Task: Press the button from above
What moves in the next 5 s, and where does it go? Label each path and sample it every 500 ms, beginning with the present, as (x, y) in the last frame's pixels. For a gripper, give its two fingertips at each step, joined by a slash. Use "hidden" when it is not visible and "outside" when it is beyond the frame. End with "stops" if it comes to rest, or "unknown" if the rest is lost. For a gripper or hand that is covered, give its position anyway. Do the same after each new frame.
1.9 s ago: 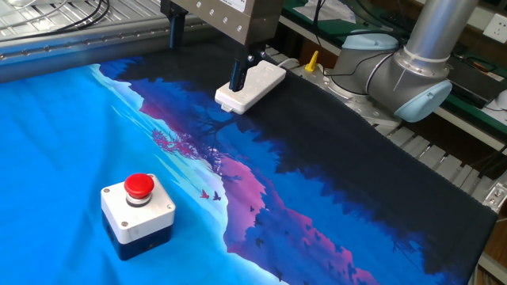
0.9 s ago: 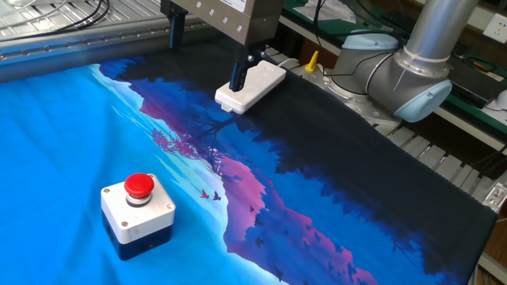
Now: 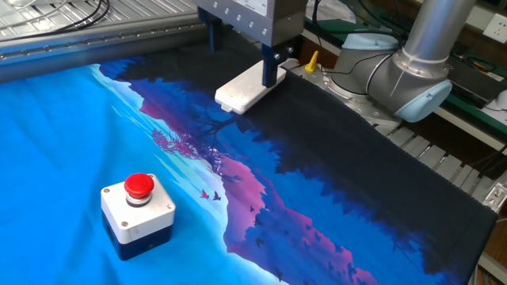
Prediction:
black two-finger gripper: (216, 51)/(269, 85) (224, 59)/(265, 86) (227, 63)/(258, 83) (235, 67)/(247, 75) (233, 62)/(240, 67) (215, 63)/(221, 67) (199, 68)/(206, 72) (205, 66)/(212, 69) (215, 64)/(221, 67) (216, 66)/(222, 69) (208, 80)/(215, 83)

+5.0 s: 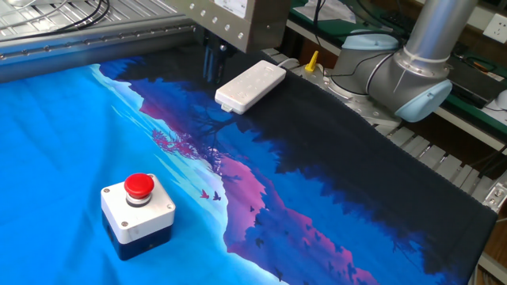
black two-finger gripper: (208, 80)/(215, 83) (200, 84)/(208, 87) (194, 87)/(201, 91) (186, 94)/(193, 98) (162, 122)/(168, 126) (145, 139)/(151, 143) (134, 150)/(139, 155) (128, 161)/(133, 166) (121, 175)/(127, 180) (120, 182)/(125, 187) (124, 183)/(129, 187)

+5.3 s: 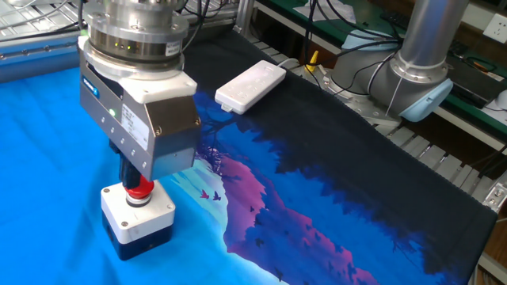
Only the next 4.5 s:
black two-finger gripper: (126, 183)/(132, 188) (132, 181)/(138, 185) (143, 176)/(149, 180) (143, 176)/(149, 180) (137, 182)/(144, 186) (132, 185)/(138, 189) (128, 187)/(134, 191) (135, 173)/(141, 177) (142, 150)/(148, 154) (144, 128)/(151, 132)

